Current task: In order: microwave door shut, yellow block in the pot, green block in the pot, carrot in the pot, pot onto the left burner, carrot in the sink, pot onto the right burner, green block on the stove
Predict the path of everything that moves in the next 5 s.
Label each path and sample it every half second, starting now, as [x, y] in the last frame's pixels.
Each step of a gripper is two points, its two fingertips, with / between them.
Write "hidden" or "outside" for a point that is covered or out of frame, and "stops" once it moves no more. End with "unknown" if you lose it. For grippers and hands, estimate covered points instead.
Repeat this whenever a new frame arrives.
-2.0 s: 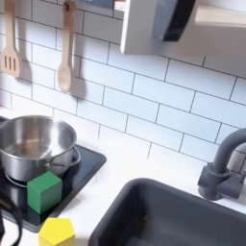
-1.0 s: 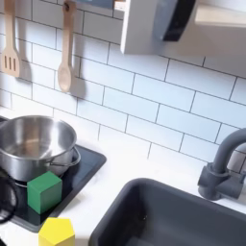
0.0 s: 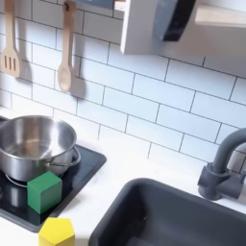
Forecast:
gripper: outside outside outside outside outside outside [3, 35]/[3, 35] [7, 21]/[7, 21] [7, 8]/[7, 8] outside outside

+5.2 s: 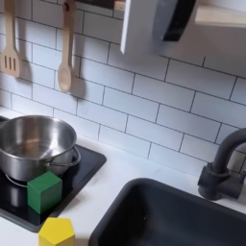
gripper: outside outside outside outside outside outside outside outside [12, 14]/[12, 14] [1, 48]/[1, 48] outside

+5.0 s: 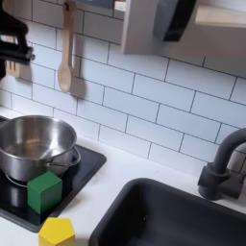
gripper: outside outside outside/[4, 128] outside/[23, 151] outside/[41, 167] [32, 162]/[84, 188] [79, 171]/[131, 200] [119, 185]/[172, 220] [142, 189]/[196, 225] [157, 179]/[211, 213] [137, 156]/[189, 184]

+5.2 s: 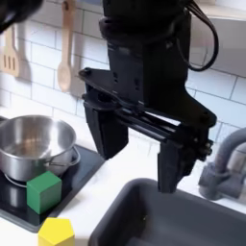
white microwave door: [184, 18] [184, 17] [185, 15] [186, 13] [188, 11] [190, 10] [193, 9] [196, 8] [198, 7] [200, 7] [201, 7]
gripper: [129, 148]/[180, 173] [123, 130]/[174, 152] [127, 110]/[176, 129] [118, 92]/[165, 108] [115, 76]/[160, 91] [121, 62]/[166, 75] [120, 52]/[163, 64] [122, 47]/[164, 57] [125, 45]/[167, 55] [131, 42]/[172, 52] [129, 49]/[169, 59]

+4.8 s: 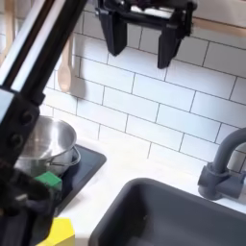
gripper: [131, 47]/[171, 56] [127, 46]/[169, 56] [105, 55]/[147, 67] [74, 69]/[118, 83] [57, 83]/[103, 100] [35, 110]/[82, 128] [35, 110]/[82, 128] [29, 139]/[74, 157] [29, 158]/[72, 177] [35, 173]/[77, 192] [38, 184]/[79, 201]

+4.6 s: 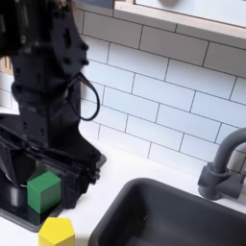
gripper: [35, 176]/[77, 194] [39, 185]/[79, 203] [42, 193]/[81, 210] [47, 204]/[85, 221] [43, 216]/[80, 234] [32, 223]/[69, 241] [34, 228]/outside [40, 227]/[74, 244] [44, 229]/outside [47, 230]/outside [50, 233]/outside

